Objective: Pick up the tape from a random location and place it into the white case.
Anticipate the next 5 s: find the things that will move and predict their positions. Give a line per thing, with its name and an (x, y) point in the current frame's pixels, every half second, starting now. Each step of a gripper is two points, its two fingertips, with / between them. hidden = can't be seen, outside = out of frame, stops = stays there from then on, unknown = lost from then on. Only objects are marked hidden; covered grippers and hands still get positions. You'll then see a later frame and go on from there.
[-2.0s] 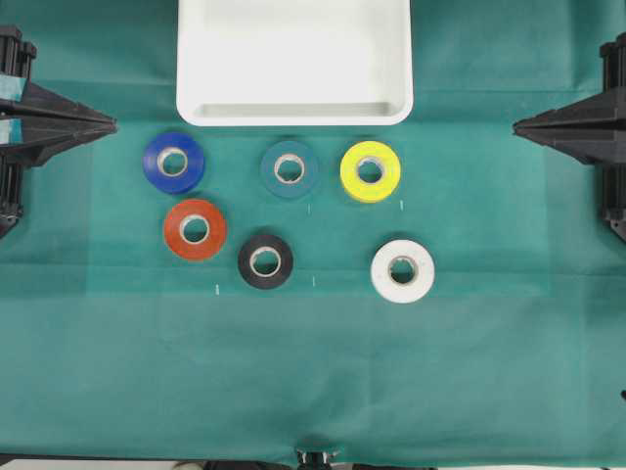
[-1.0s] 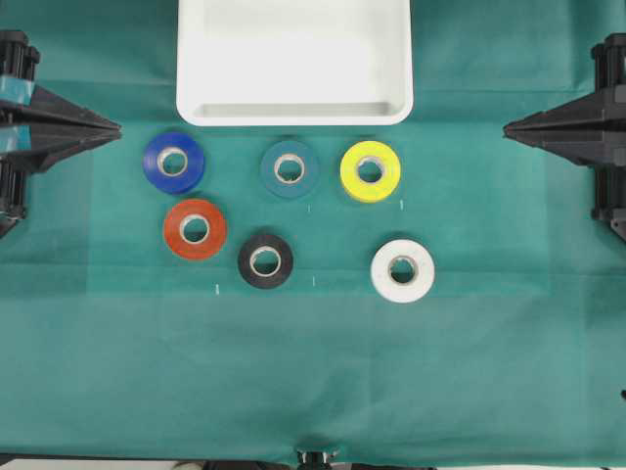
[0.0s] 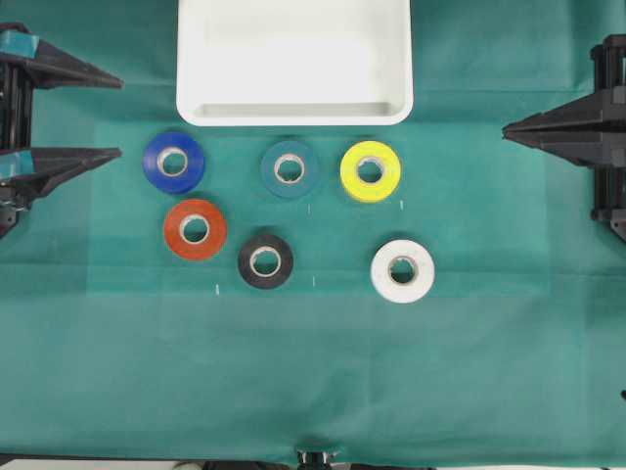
robot's left gripper: (122, 77)/(118, 165) (121, 71)/(120, 160) (194, 65)/(196, 152) (300, 55)/(304, 145) (341, 56)/(346, 144) (332, 83)/(339, 163) (304, 100)/(318, 175) (288, 102)/(304, 177) (290, 103)/(305, 178) (297, 119)/(312, 193) (294, 151)/(311, 215)

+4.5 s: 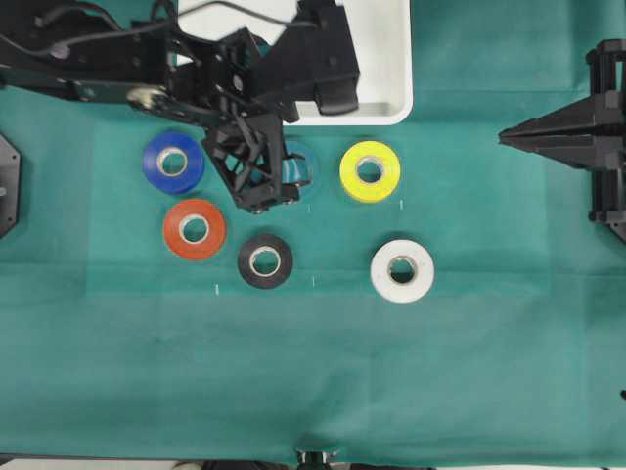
teal tape roll: (290, 168) (290, 168) (290, 168) (290, 168) (290, 168) (290, 168) (288, 168) (286, 166) (283, 163) (280, 159) (271, 146)
robot's left gripper: (297, 118)/(311, 191) (293, 149)/(311, 214) (291, 162)/(308, 224) (288, 161)/(305, 220) (286, 161)/(304, 219) (286, 164)/(303, 217) (293, 184)/(297, 196) (293, 185)/(297, 198) (291, 180)/(295, 194) (285, 174)/(289, 188) (277, 165)/(281, 181)

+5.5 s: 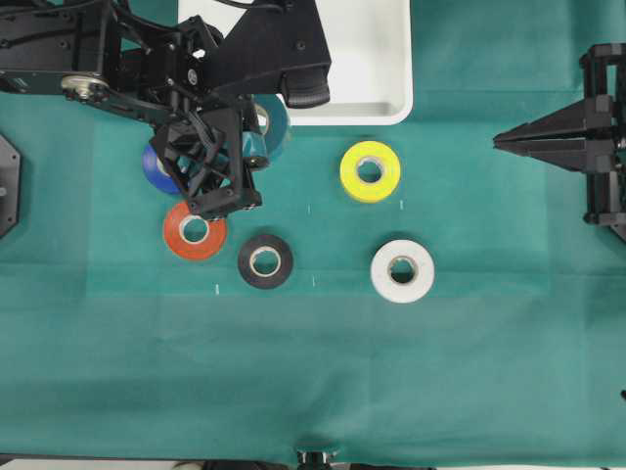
teal tape roll: (253, 120) (255, 122) (255, 122) (254, 110) (250, 67) (245, 43) (240, 19) (237, 0) (241, 3) (245, 5) (248, 10)
robot's left gripper: (259, 145)/(263, 162) (260, 147)/(264, 165) (260, 147)/(263, 165) (259, 145)/(263, 162) (257, 67)/(263, 83) (252, 6)/(259, 22) outside/(256, 7) outside/(256, 7) outside/(256, 8) outside/(258, 15) (259, 27)/(265, 40)

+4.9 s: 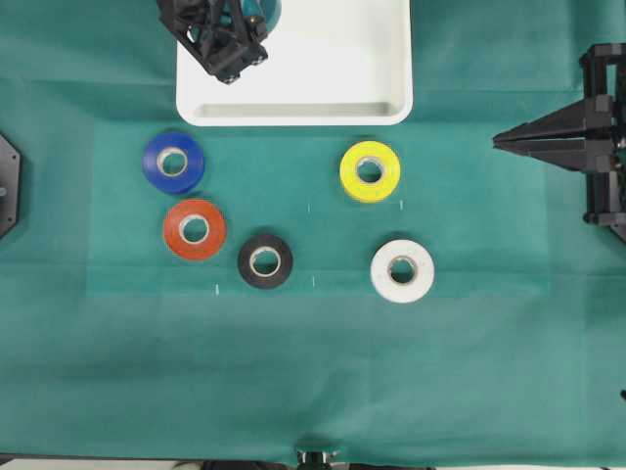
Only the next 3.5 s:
teal tape roll: (248, 7) (245, 23) (245, 36) (254, 44) (262, 53) stops
robot's left gripper: (257, 22)/(263, 36) (266, 47)/(272, 60) (256, 50)/(262, 61) (261, 51)/(268, 62) (259, 41)/(281, 78) (254, 34)/(285, 86) (245, 26)/(277, 79) (248, 10)/(281, 68)

